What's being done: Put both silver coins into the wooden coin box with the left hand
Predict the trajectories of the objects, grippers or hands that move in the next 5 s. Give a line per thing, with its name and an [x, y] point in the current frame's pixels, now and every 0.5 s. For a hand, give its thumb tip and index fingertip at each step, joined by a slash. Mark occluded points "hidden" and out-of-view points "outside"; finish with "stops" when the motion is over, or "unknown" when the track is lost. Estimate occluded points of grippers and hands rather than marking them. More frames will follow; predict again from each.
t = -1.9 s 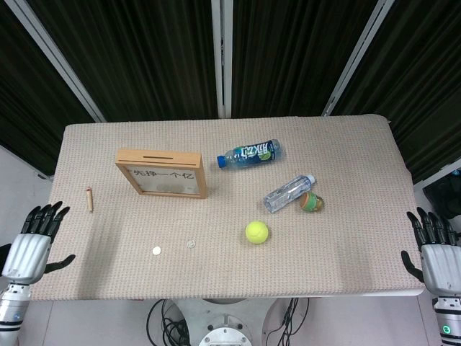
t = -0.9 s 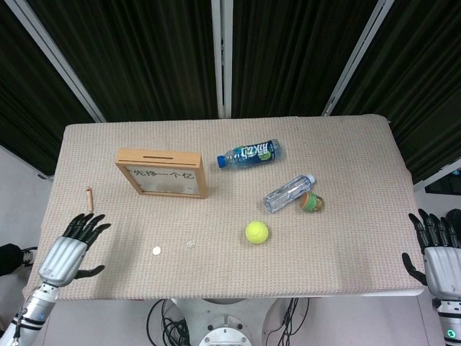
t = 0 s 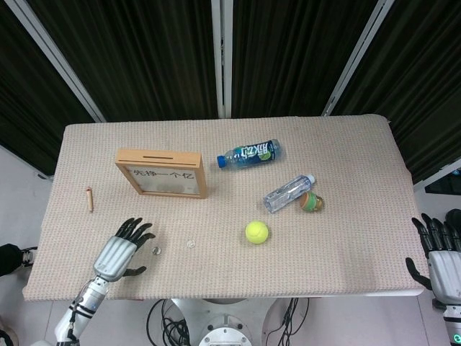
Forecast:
silver coin: [156, 251] [156, 251] [156, 251] [156, 251] [156, 251] [156, 251] [156, 250] [156, 250] [157, 249] [157, 249] [131, 228]
left robot hand: [145, 268]/[154, 236] [149, 265]/[155, 242] [153, 262]/[156, 249] [153, 260]/[156, 251] [154, 258]/[157, 252] [155, 256]/[158, 250] [157, 254]/[158, 246] [157, 252]/[157, 245] [156, 251]/[156, 246] [156, 250]/[156, 247] [129, 231]/[128, 227]
right robot hand: [408, 259]/[413, 218] [410, 258]/[416, 218] [411, 257]/[418, 216] [412, 258]/[419, 217] [413, 259]/[420, 218] [414, 259]/[421, 219] [416, 259]/[423, 220] [416, 259]/[423, 220] [416, 259]/[423, 220] [417, 259]/[425, 219] [415, 256]/[423, 216]

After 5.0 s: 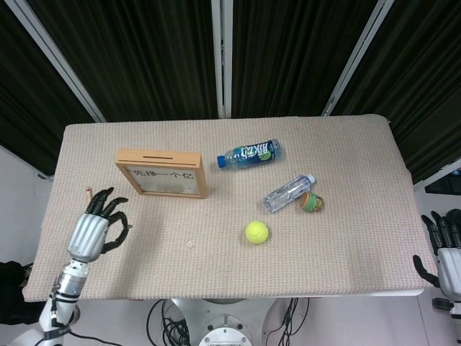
silver coin: [128, 226] [108, 180] [130, 154] [149, 155] [153, 157] [154, 158] [154, 158] hidden hidden hidden hidden
left robot hand: [127, 229]/[126, 226] [106, 183]/[106, 179] [128, 156]/[127, 152] [147, 157]/[147, 153] [151, 158]/[151, 154] [152, 160]/[152, 156] [153, 160]/[155, 152] [145, 176]/[151, 163] [125, 216]/[129, 205] [147, 242]/[155, 221] [171, 253]/[180, 233]
right robot hand: [415, 256]/[423, 216] [411, 253]/[417, 213] [410, 251]/[416, 211] [409, 251]/[414, 211] [409, 250]/[414, 210] [408, 250]/[413, 210] [407, 250]/[412, 210] [408, 250]/[414, 210] [409, 251]/[415, 211] [413, 253]/[419, 213] [415, 254]/[422, 214]

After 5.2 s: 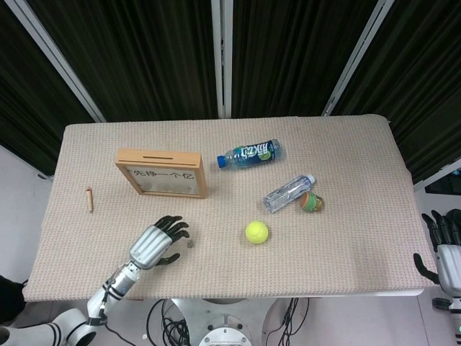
silver coin: [191, 244] [191, 244] [191, 244] [191, 244] [191, 244] [191, 244] [191, 246] [192, 247] [191, 245] [192, 245] [181, 237]
left robot hand: [179, 254]/[188, 236] [188, 251]/[196, 235] [187, 251]/[192, 239] [187, 250]/[191, 242] [187, 248]/[190, 243] [188, 247]/[192, 243] [190, 249]/[193, 244] [193, 251]/[194, 244] [191, 247]/[191, 241] [191, 247]/[192, 243] [180, 239]/[180, 235]

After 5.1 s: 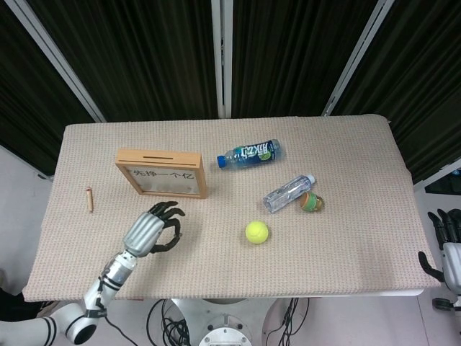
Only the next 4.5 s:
silver coin: [179, 235] [124, 197] [127, 169] [148, 157] [153, 156] [155, 157] [156, 159] [157, 158] hidden hidden
left robot hand: [178, 237]/[177, 234] [123, 200]/[121, 196] [126, 172]/[124, 168] [147, 160]/[145, 156] [153, 157]/[152, 154] [154, 159]/[154, 155] [155, 160]/[155, 156] [154, 158]/[158, 151] [132, 165]/[140, 141] [62, 207]/[59, 174]

